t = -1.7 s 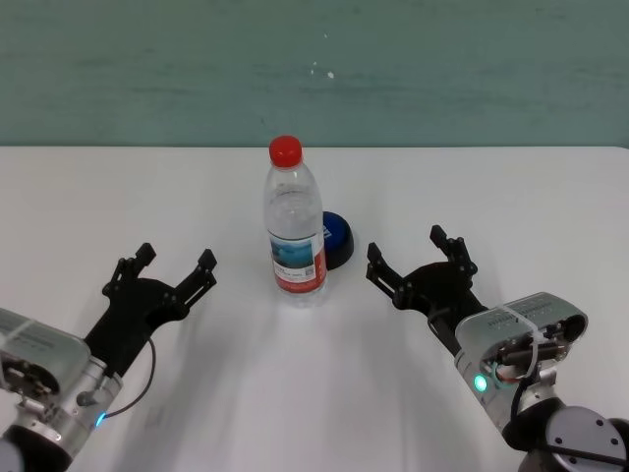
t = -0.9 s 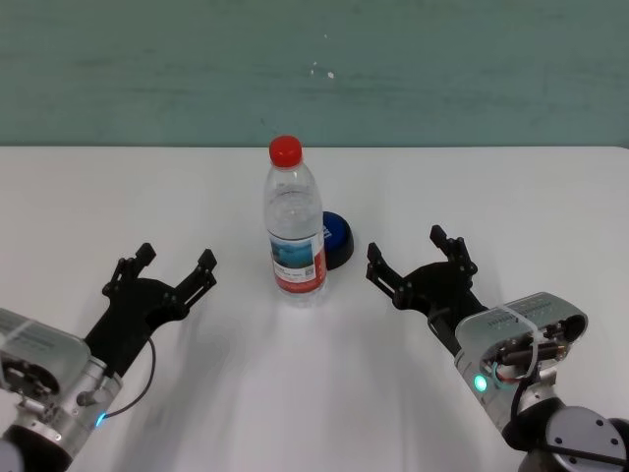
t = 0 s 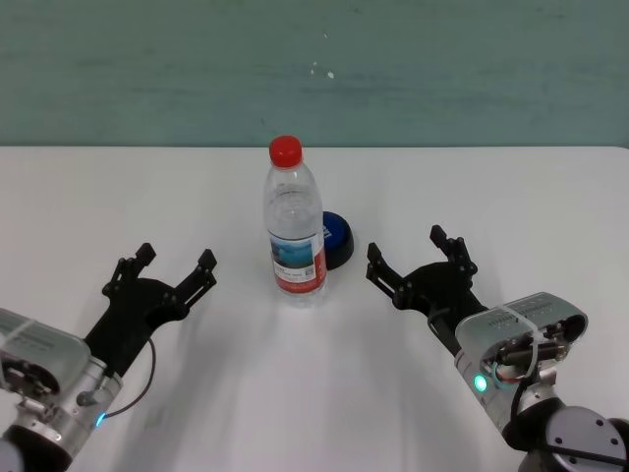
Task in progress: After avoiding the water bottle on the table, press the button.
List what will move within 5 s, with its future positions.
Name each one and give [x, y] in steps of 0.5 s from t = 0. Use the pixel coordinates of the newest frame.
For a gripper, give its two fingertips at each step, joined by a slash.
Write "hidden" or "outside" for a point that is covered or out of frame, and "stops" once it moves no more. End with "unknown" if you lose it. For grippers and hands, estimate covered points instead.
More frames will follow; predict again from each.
left gripper: [149, 248]/[207, 254] [149, 248]/[207, 254] [149, 248]/[207, 254] [150, 249]/[207, 255] [152, 254]/[209, 261] [157, 259]/[214, 270] [162, 264]/[219, 278] [169, 266]/[226, 283] [179, 264]/[237, 282] [190, 261]/[248, 280] [198, 261]/[256, 281]

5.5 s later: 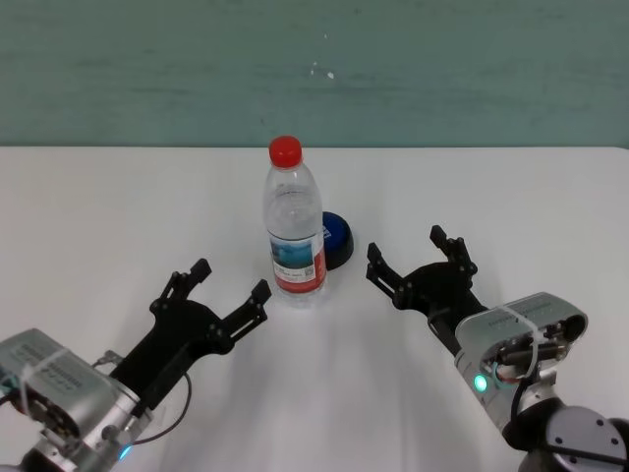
left gripper: [206, 264]/[263, 283] [208, 268]/[265, 287] [209, 269]/[266, 289] [210, 269]/[267, 289] [210, 270]/[267, 290] [208, 270]/[265, 290] [200, 272]/[258, 291] [193, 274]/[251, 292] [188, 271]/[246, 290] [169, 252]/[228, 267] [166, 234]/[223, 250]

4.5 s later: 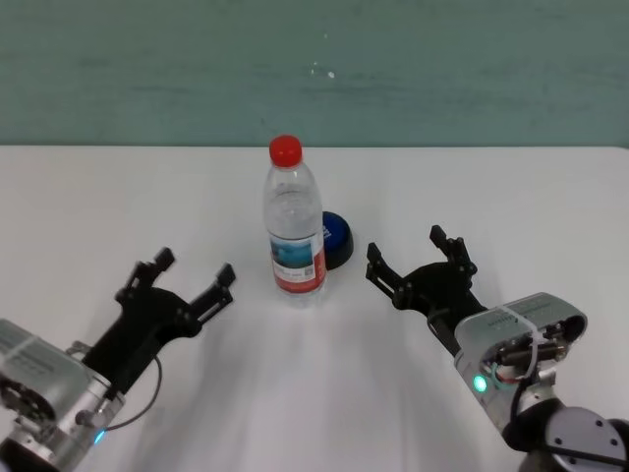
left gripper: [169, 252]/[228, 267] [166, 234]/[223, 250] [162, 217]/[219, 233] [161, 202]/[217, 217] [160, 191]/[216, 205] [159, 182]/[214, 196] [160, 179]/[215, 192] [163, 174]/[218, 187] [167, 168]/[222, 182] [176, 161]/[231, 176] [186, 160]/[240, 177]

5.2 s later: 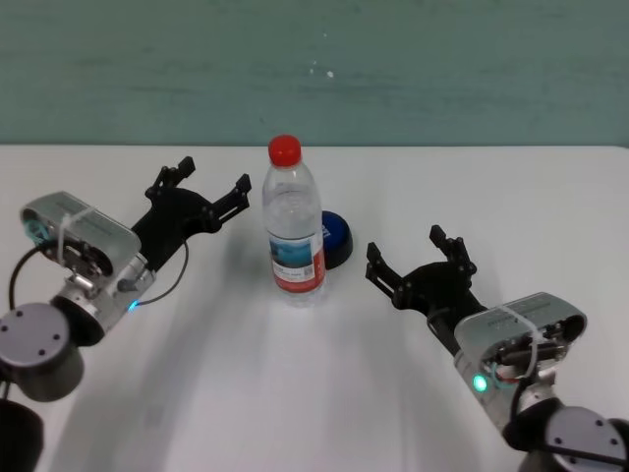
left gripper: [191, 160]/[245, 178] [194, 162]/[248, 180] [199, 166]/[253, 183] [204, 170]/[257, 188] [202, 171]/[255, 189] [186, 168]/[240, 185] [147, 171]/[203, 185] [122, 190]/[180, 203] [126, 217]/[184, 231] [139, 233]/[197, 247] [153, 250]/[210, 263]

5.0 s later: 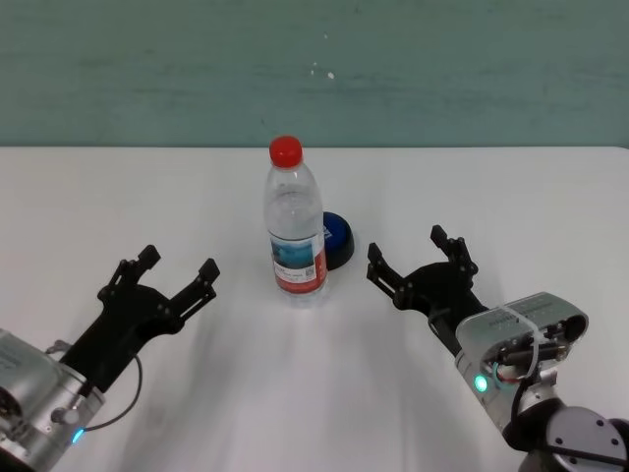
right gripper: [374, 248]/[435, 230] [374, 248]/[435, 230] [374, 250]/[434, 232] [377, 249]/[437, 231] [379, 244]/[438, 225] [384, 233]/[440, 212] [395, 226]/[450, 207] [406, 219]/[459, 202] [412, 209]/[464, 193] [404, 204]/[454, 185] [390, 200]/[439, 180]

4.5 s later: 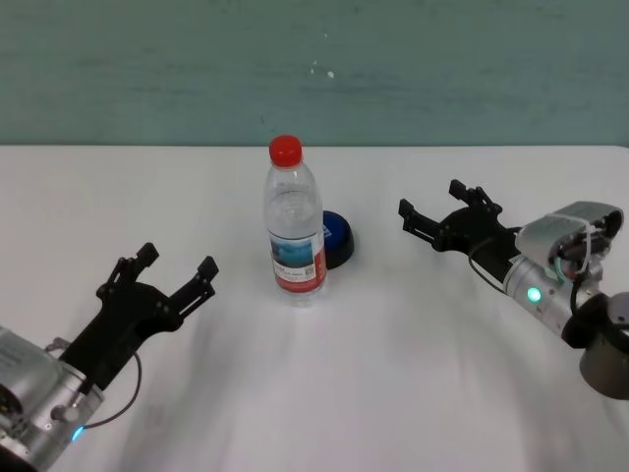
right gripper: [404, 204]/[454, 185] [390, 200]/[439, 180] [377, 196]/[424, 176] [362, 193]/[408, 172] [347, 190]/[391, 168] [340, 191]/[383, 170] [330, 193]/[373, 172] [324, 199]/[366, 177] [319, 204]/[361, 183] stops

